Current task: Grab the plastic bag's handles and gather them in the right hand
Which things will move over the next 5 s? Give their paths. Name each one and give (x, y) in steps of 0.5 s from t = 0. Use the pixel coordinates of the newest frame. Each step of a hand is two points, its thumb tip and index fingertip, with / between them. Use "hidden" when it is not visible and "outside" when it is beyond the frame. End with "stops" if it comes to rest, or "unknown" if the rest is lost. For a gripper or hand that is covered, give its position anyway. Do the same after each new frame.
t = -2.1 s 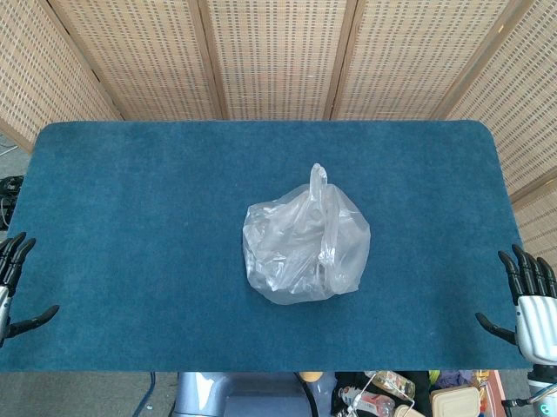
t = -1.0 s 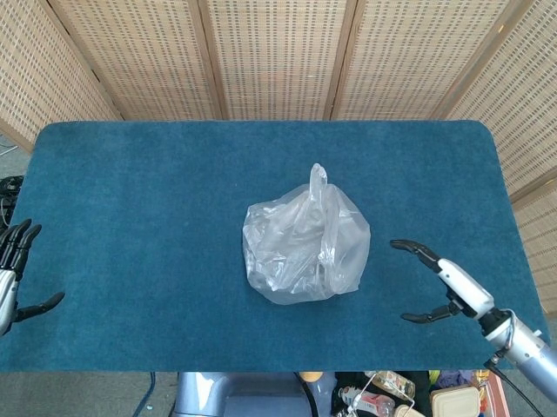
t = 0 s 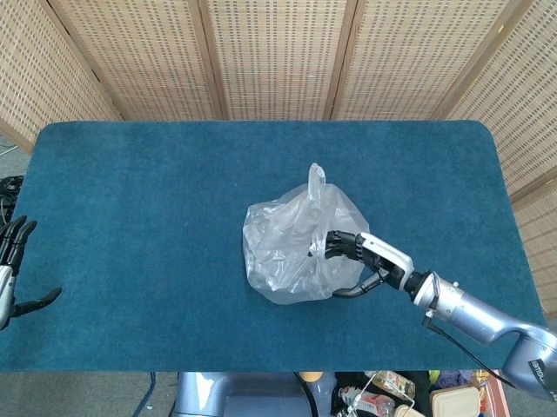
clear plastic bag: (306, 242) (306, 242) (306, 242) (304, 240) (304, 240) (303, 239) (304, 238) (305, 235) (305, 234) (305, 232) (302, 226)
left hand: (61, 289)/(37, 222) (60, 288)/(36, 221) (59, 287)/(34, 220) (60, 283)/(35, 216) (79, 261)/(62, 193) (134, 213)/(132, 148) (220, 188)/(243, 145) (271, 189)/(299, 155) (294, 183)/(315, 162) (288, 178)/(292, 176) (255, 165)/(262, 163)
right hand: (333, 294)/(309, 255) (318, 288)/(292, 260) (306, 279)/(285, 261) (306, 266)/(289, 259) (318, 269)/(303, 259) (330, 266)/(312, 255) (336, 247)/(319, 239) (340, 229)/(324, 223) (340, 225)/(324, 219) (342, 219)/(328, 214) (346, 209)/(333, 206)

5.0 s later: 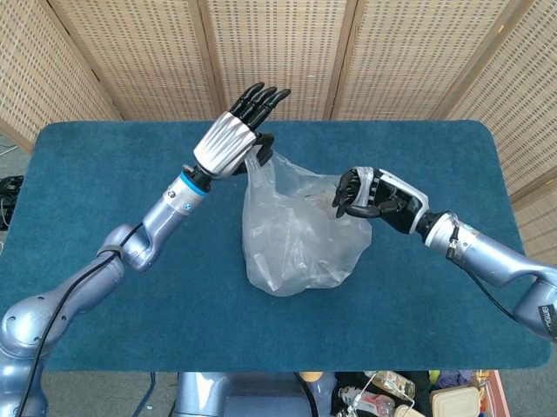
left hand: (255, 165)/(262, 163) (249, 170)/(256, 167) (253, 173)/(260, 170) (259, 175)/(266, 172) (263, 176)/(270, 172) (266, 177)/(274, 171) (270, 177)/(277, 171) (271, 174)/(278, 169) (271, 172)/(278, 167) (271, 172)/(279, 164) (275, 172)/(301, 129)
right hand: (346, 209)/(333, 206) (325, 205)/(315, 201) (305, 202)/(292, 202) (295, 196)/(278, 203) (287, 190)/(271, 190) (277, 187)/(265, 186) (271, 186)/(254, 196) (266, 194)/(249, 204) (269, 198)/(253, 215) (280, 199)/(266, 230) (280, 200)/(269, 232)

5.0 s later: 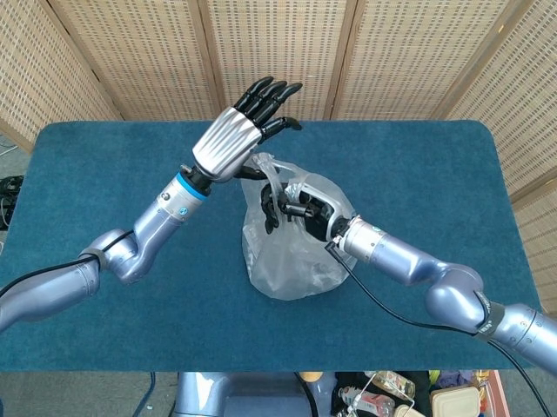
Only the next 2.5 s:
clear plastic bag: (297, 228) (297, 227) (298, 225) (300, 223) (302, 221) (303, 217)
left hand: (275, 172)/(301, 129) (251, 176)/(276, 101) (170, 176)/(180, 98) (82, 200)/(63, 124) (56, 242)/(10, 176) (53, 252)/(0, 189)
right hand: (280, 200)/(269, 232) (289, 195)/(277, 226) (299, 190)/(287, 222) (306, 188)/(298, 220) (313, 188)/(314, 220) (307, 181)/(324, 211)

